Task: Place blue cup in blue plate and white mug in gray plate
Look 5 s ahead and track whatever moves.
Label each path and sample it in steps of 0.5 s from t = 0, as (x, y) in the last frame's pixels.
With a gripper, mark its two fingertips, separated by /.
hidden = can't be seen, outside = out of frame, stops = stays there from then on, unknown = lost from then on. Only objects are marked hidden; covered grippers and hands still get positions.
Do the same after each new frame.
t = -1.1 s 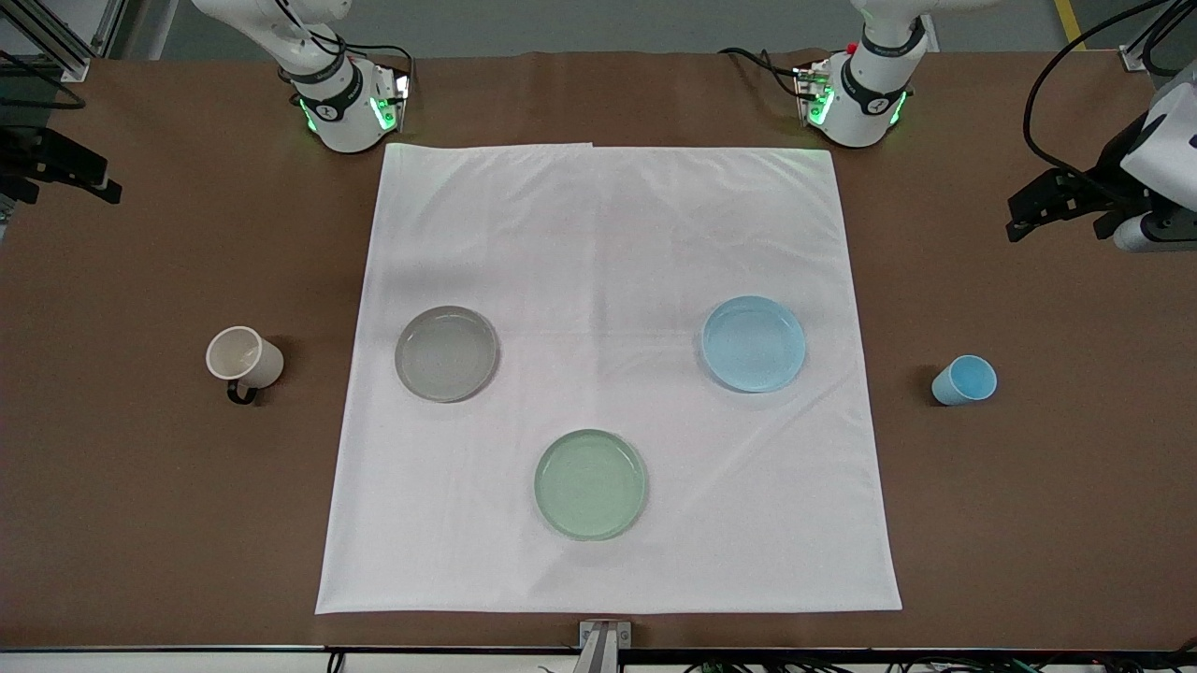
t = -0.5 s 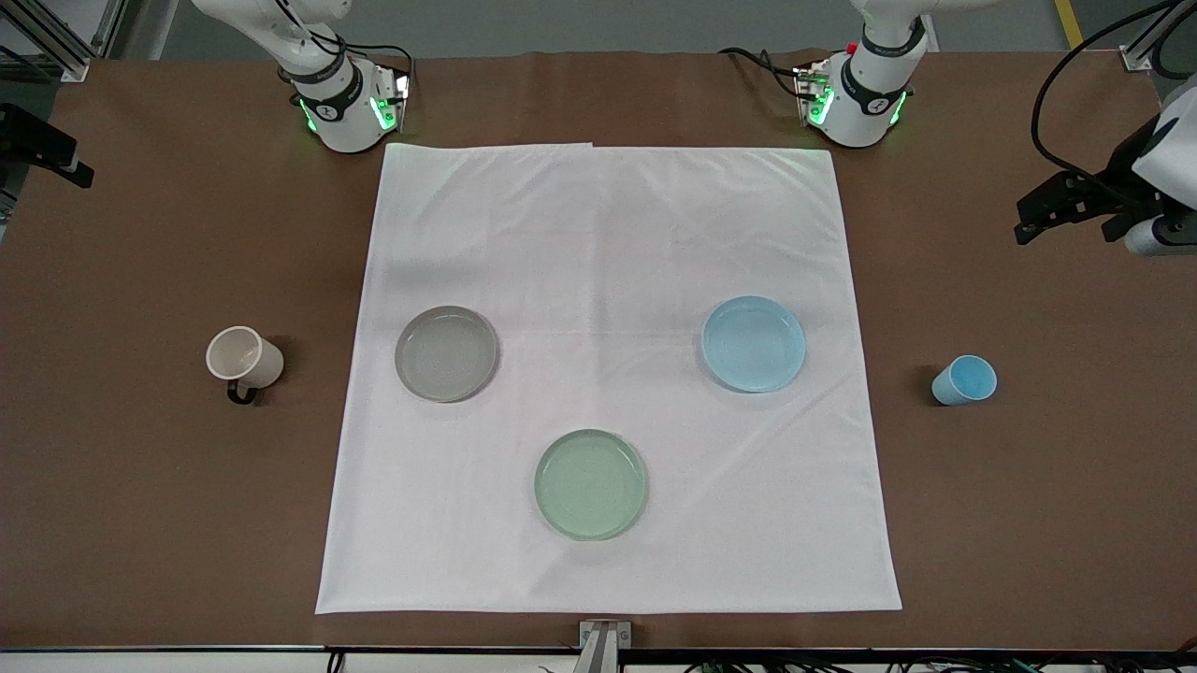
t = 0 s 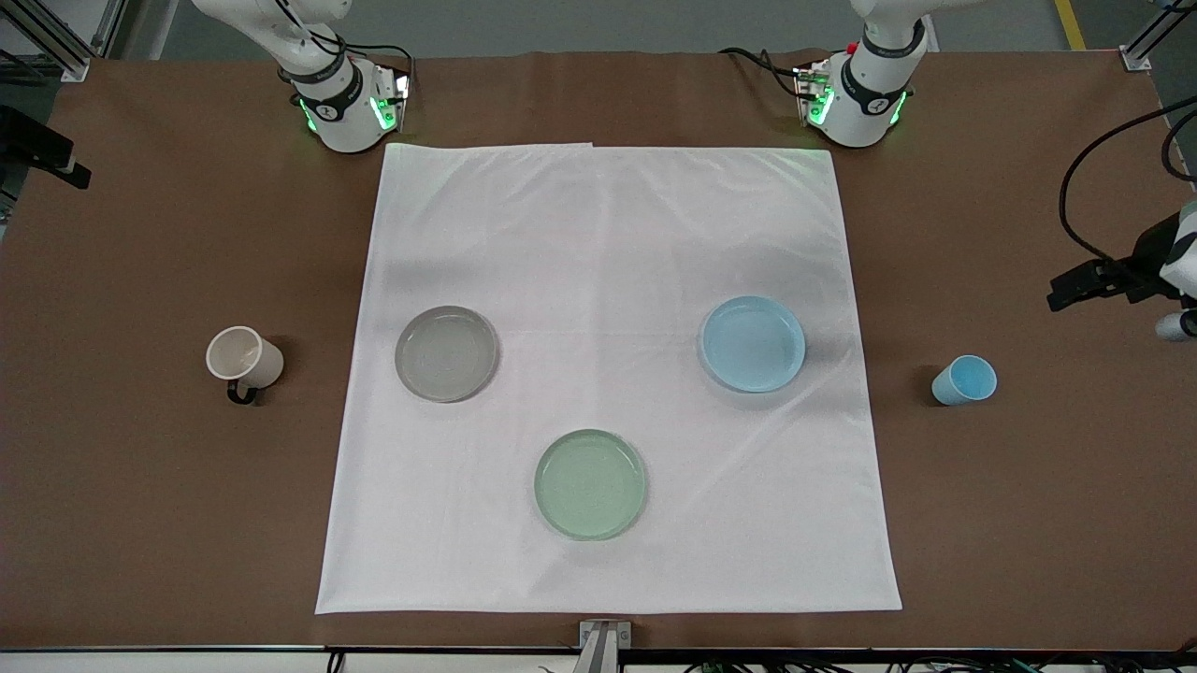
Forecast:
blue cup: (965, 380) (965, 380) (965, 380) (961, 381) (934, 382) (852, 357) (781, 337) (757, 332) stops
white mug with black handle: (245, 361) (245, 361) (245, 361) (245, 361) (245, 361) (246, 360) (259, 357) (319, 347) (408, 335) (430, 337) (435, 339)
robot's left gripper: (1054, 305)/(1124, 298) (1005, 358)/(1061, 349) (985, 374)/(1027, 365) (984, 382)/(995, 380) (960, 386)/(963, 386) (869, 354)/(871, 353) (783, 330)/(785, 330) (773, 329)/(774, 328) (765, 340)/(791, 330) (824, 383)/(872, 358) (971, 376)/(1036, 354)
robot's right gripper: (7, 181)/(86, 181) (35, 229)/(109, 231) (109, 375)/(169, 382) (180, 398)/(227, 405) (210, 389)/(249, 394) (225, 387)/(252, 389) (234, 392)/(243, 393) (307, 379)/(317, 381) (402, 364)/(412, 366) (417, 364)/(426, 367) (420, 364)/(437, 368)

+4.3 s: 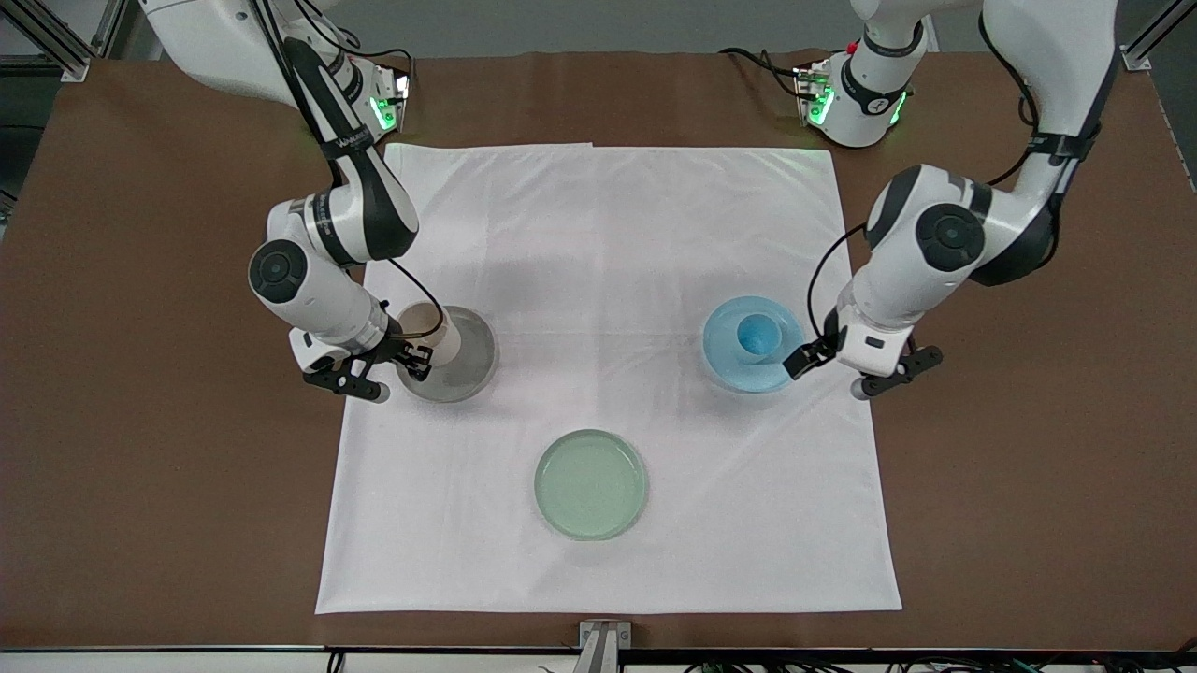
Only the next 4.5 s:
robot's left gripper: (792, 372)/(836, 351) (919, 388)/(977, 364) (1021, 339)/(1094, 322) (1069, 256)/(1150, 244) (1052, 208)/(1132, 197) (1017, 191)/(1097, 185) (1006, 190)/(1084, 186) (1007, 191)/(1085, 187) (1011, 197)/(1089, 192) (1005, 204)/(1083, 200)
robot's right gripper: (413, 364)/(422, 367) (424, 365)/(433, 368) (399, 362)/(438, 372) (271, 367)/(328, 374) (120, 321)/(186, 328) (59, 303)/(127, 312) (57, 273)/(126, 279) (39, 232)/(112, 237) (7, 178)/(87, 182) (18, 179)/(97, 182)

